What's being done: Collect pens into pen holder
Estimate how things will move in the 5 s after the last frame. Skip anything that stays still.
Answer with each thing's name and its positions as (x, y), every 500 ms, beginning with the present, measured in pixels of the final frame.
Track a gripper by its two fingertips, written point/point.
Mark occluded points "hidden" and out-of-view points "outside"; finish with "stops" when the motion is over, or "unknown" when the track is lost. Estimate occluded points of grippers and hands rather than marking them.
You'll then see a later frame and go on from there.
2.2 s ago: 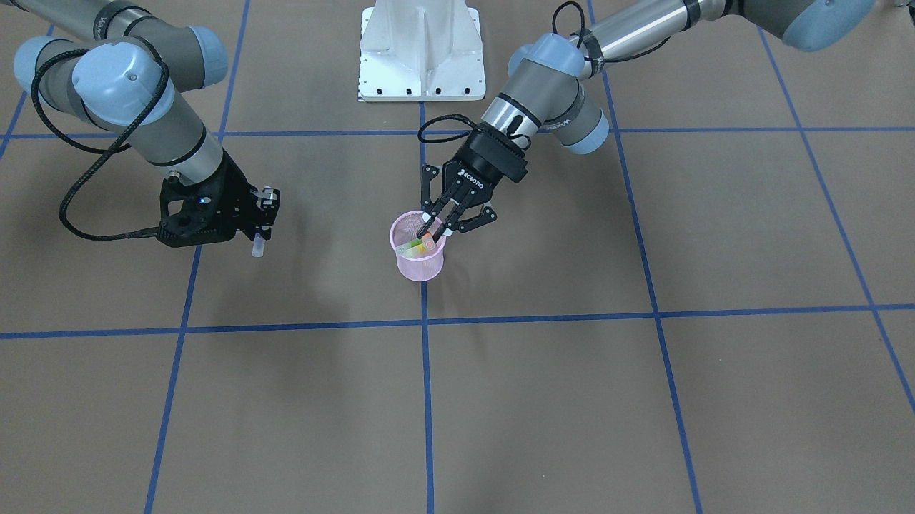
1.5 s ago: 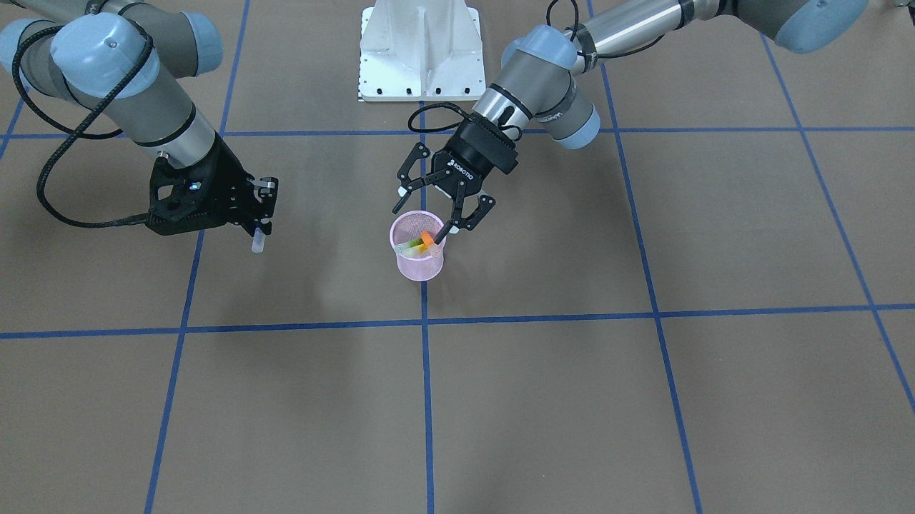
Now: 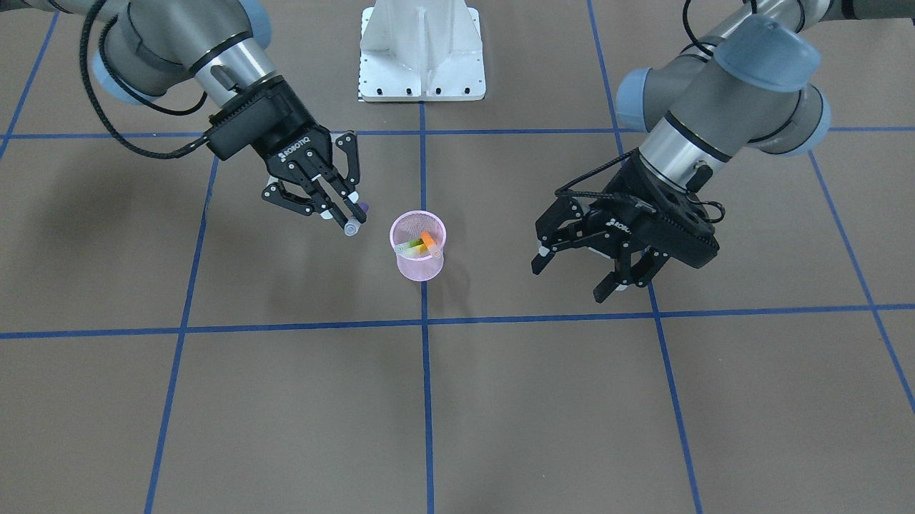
purple pen: (357, 216) (395, 221) (411, 227) (415, 232) (417, 238) (417, 244) stops
robot's left gripper: (593, 299)/(536, 272) (628, 308)/(572, 286) (633, 312)/(578, 291) (636, 316)/(580, 295) (637, 318)/(582, 298) (638, 319)/(583, 299) (716, 323)/(658, 303) (868, 313)/(802, 299) outside outside outside
robot's right gripper: (366, 223)/(355, 230) (413, 221)/(402, 227) (417, 227)/(407, 233) (417, 232)/(408, 237) (429, 236)/(419, 242) (449, 220)/(409, 243) (460, 193)/(407, 224) (325, 196)/(262, 213) (129, 242)/(63, 246) (52, 248)/outside outside

